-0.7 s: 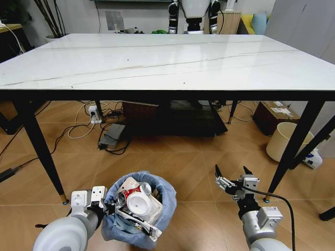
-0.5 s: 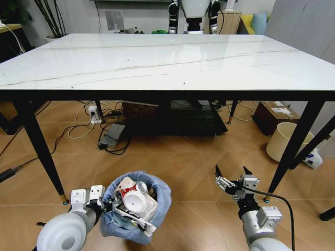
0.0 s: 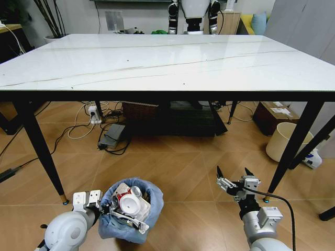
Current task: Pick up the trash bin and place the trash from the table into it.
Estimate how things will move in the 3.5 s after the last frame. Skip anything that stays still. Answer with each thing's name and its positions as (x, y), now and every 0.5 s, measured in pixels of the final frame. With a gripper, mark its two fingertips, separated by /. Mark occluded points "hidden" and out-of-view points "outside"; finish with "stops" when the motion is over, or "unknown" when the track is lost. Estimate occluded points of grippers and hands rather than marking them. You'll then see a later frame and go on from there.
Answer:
robot's left gripper: (108, 204)/(108, 204) (110, 206)/(110, 206) (115, 206)/(115, 206) (113, 207)/(115, 207) (108, 205)/(120, 205) (101, 191)/(120, 193) (99, 160)/(121, 164) (88, 148)/(113, 156)
robot's right gripper: (243, 168)/(219, 167) (244, 169)/(220, 168) (245, 168)/(221, 167) (245, 168)/(221, 167) (246, 168)/(222, 167) (247, 167)/(223, 166) (251, 167)/(226, 164) (256, 164)/(231, 160)

